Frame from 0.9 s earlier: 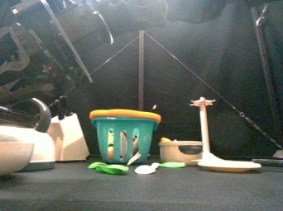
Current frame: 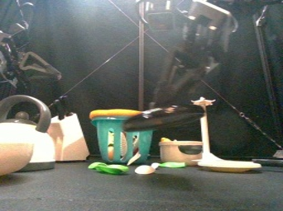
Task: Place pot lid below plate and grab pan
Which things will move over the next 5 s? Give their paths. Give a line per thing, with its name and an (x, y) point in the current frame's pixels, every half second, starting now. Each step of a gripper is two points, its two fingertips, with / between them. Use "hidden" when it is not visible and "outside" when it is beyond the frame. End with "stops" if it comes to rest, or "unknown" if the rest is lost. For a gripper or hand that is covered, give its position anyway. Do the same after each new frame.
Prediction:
black pot lid: (164, 118) (232, 149) (273, 166) (273, 168) (271, 175) stops
white kettle with dark handle: (19, 139) (19, 139) (19, 139) (19, 139) (26, 139) (38, 139) (43, 140) (44, 140) (49, 140) (62, 141) (61, 141)
beige bowl-shaped pan: (6, 158) (6, 158) (6, 158) (6, 158) (6, 159) (5, 161) (3, 160) (1, 154) (2, 153) (3, 159) (4, 153)
left gripper: (60, 76)/(58, 79) (49, 71)/(46, 75) (43, 68)/(39, 72) outside outside (2, 144)/(0, 142) (3, 142)/(0, 140) (8, 135)/(0, 132) (24, 138)/(6, 133) (39, 147)/(19, 141) (19, 143)/(0, 144)
right gripper: (153, 109)/(159, 111) (229, 135)/(235, 137) (273, 148)/(280, 150) (269, 142)/(281, 145) (261, 138)/(281, 142) (257, 140)/(280, 142) (257, 143)/(279, 144) (258, 146)/(279, 146) (257, 149)/(277, 148) (254, 149)/(275, 147) (253, 148)/(275, 147)

